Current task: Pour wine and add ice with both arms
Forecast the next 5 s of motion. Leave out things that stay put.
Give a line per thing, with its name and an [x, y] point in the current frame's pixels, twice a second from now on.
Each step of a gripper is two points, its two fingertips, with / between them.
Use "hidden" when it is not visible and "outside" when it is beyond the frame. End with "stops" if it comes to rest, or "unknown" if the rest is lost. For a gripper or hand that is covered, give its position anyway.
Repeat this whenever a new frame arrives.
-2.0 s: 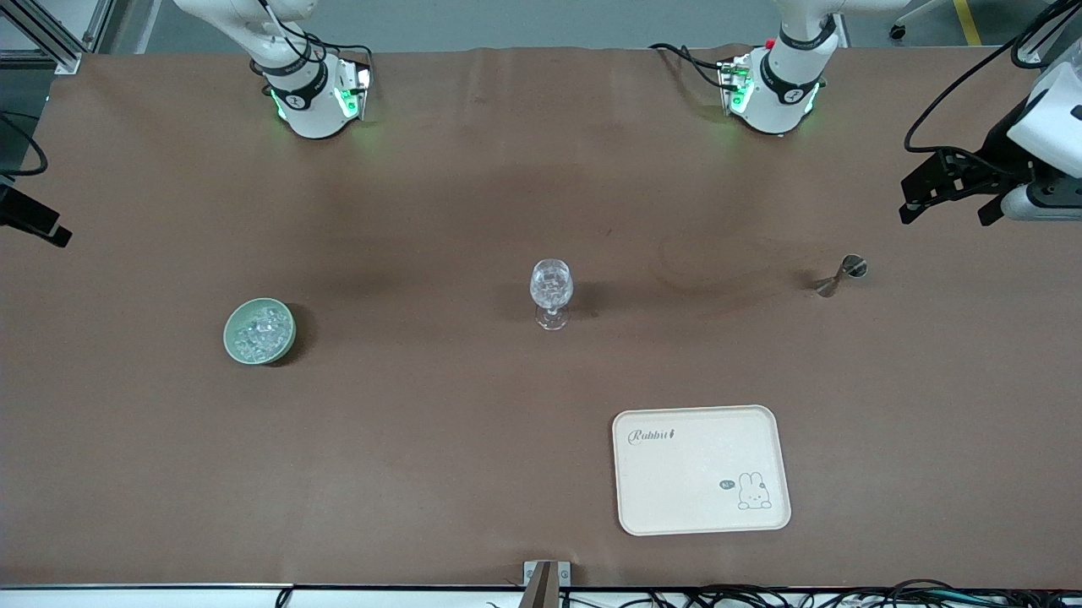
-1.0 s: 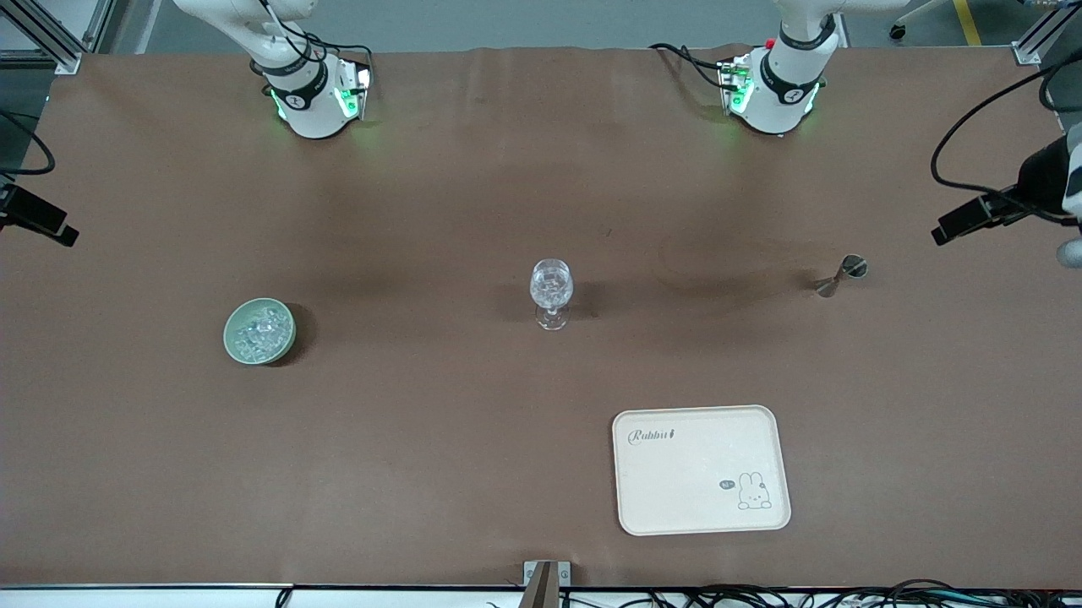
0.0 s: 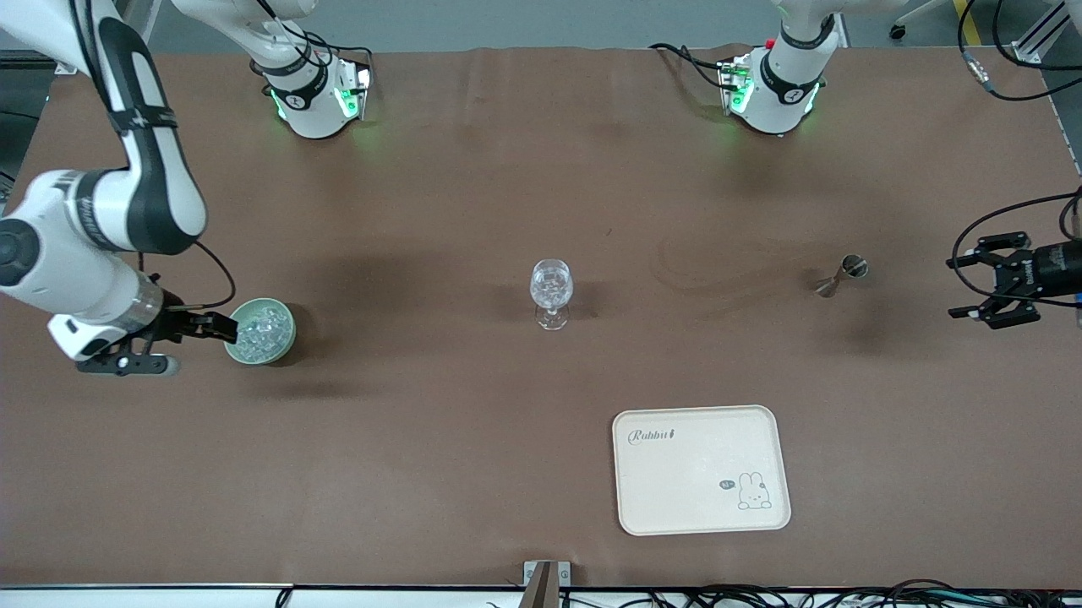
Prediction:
steel jigger: [842, 275] [842, 275] [842, 275] [842, 275] [840, 275] [833, 274] [818, 272] [750, 264] [659, 261] [618, 265] [589, 276]
robot's left gripper: [951, 312]/[949, 267] [895, 317]/[887, 275] [867, 306]/[855, 266] [845, 297]/[835, 268] [840, 291]/[831, 270] [841, 283]/[837, 274] [843, 286]/[839, 276] [731, 276]/[730, 265] [651, 270]/[652, 258] [622, 277]/[624, 266] [600, 293]/[602, 282]
robot's right gripper: [179, 337]/[230, 338] [220, 339]/[266, 334] [242, 331]/[276, 327] [248, 327]/[278, 323] [250, 327]/[275, 323] [252, 325]/[274, 322] [255, 327]/[267, 325] [219, 329]/[232, 329] [128, 290]/[144, 293] [93, 218]/[111, 220] [91, 227]/[109, 229]

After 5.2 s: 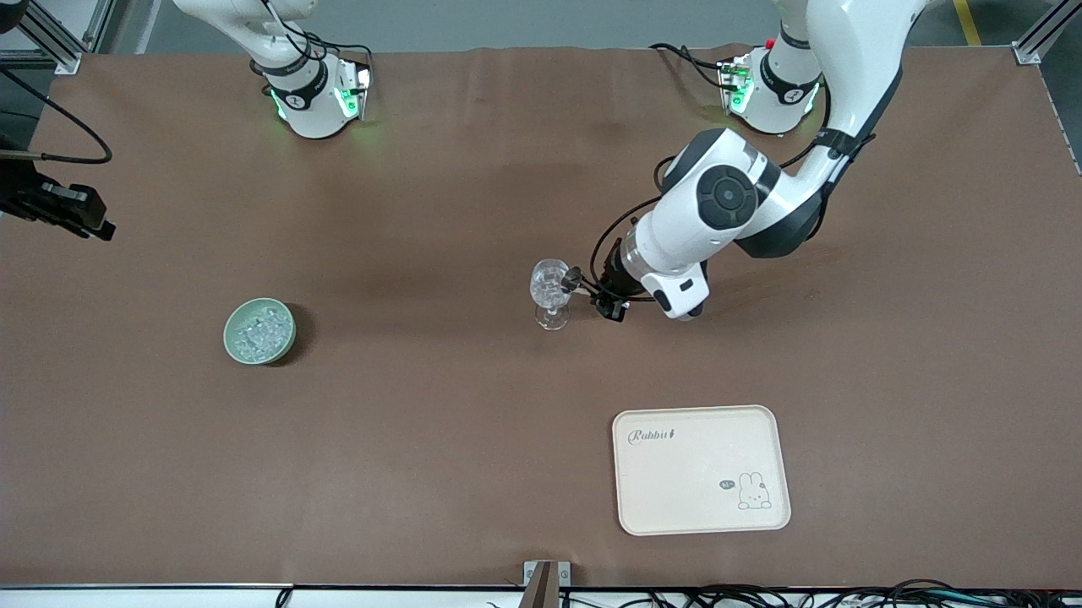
steel jigger: [582, 284] [588, 287] [591, 286] [594, 284] [597, 284] [593, 285] [588, 285] [585, 282] [591, 283] [623, 324] [680, 406]
robot's left gripper: [595, 301]/[597, 290] [585, 295]/[588, 284] [594, 295]/[598, 285] [590, 286]/[595, 276] [599, 294]/[603, 284] [594, 289]/[599, 279] [589, 291]/[595, 282] [578, 284]/[584, 275] [591, 284]/[595, 273] [640, 337]/[641, 324] [685, 420]/[681, 406]
robot's right gripper: [92, 232]/[110, 234] [98, 234]/[116, 236] [98, 235]/[116, 236] [98, 235]/[116, 236] [98, 236]/[116, 237] [98, 236]/[116, 237] [98, 236]/[117, 237] [100, 235]/[119, 237] [138, 233]/[157, 234] [304, 246]/[321, 247] [464, 262]/[480, 264]

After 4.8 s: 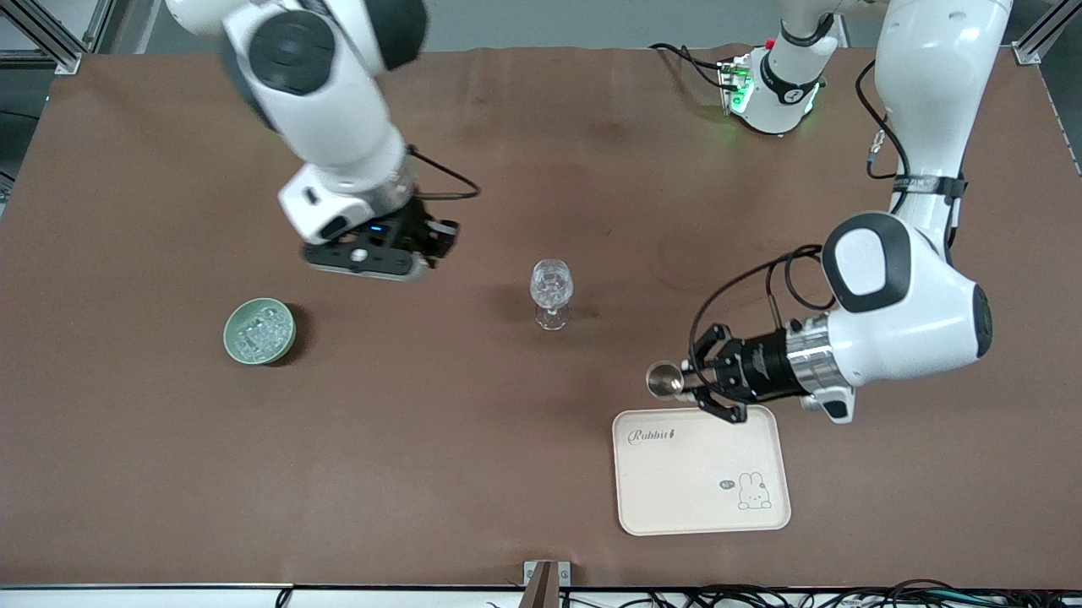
steel jigger: [666, 382] [700, 443] [700, 456] [712, 460] stops
robot's left gripper: [671, 390]/[669, 377] [701, 451]/[695, 438] [697, 464]/[691, 452] [716, 467]/[710, 457] [707, 473]/[700, 463] [710, 478]/[694, 454] [724, 479]/[697, 434] [749, 467]/[726, 419] [798, 441]/[785, 386] [882, 457]/[865, 398] [947, 423]/[942, 372]
robot's right gripper: [413, 259]/[429, 261] [506, 268]/[521, 270] [523, 277]/[537, 278] [527, 286]/[541, 288] [530, 287]/[544, 288] [530, 287]/[545, 288] [531, 286]/[548, 287] [515, 282]/[565, 287] [392, 286]/[452, 305] [155, 279]/[219, 308] [33, 260]/[107, 278]

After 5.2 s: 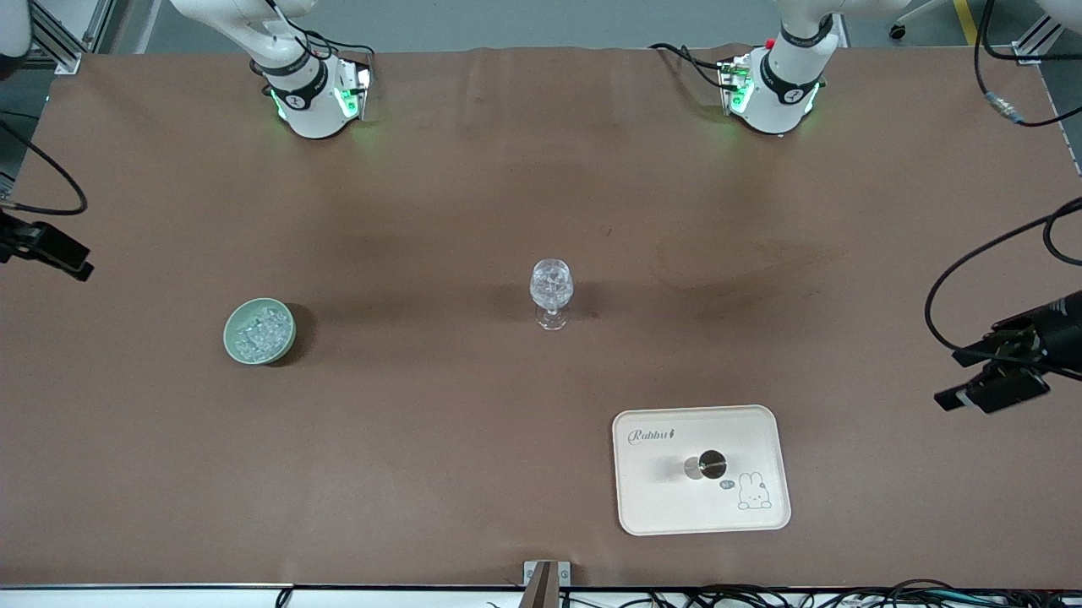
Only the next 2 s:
robot's left gripper: [940, 403]/[956, 363] [930, 313]/[993, 298] [901, 261]/[971, 254] [923, 196]/[1002, 197] [908, 198]/[983, 203]
robot's right gripper: [13, 257]/[86, 274] [3, 232]/[74, 247] outside/[67, 235] outside/[56, 232] outside/[55, 232]

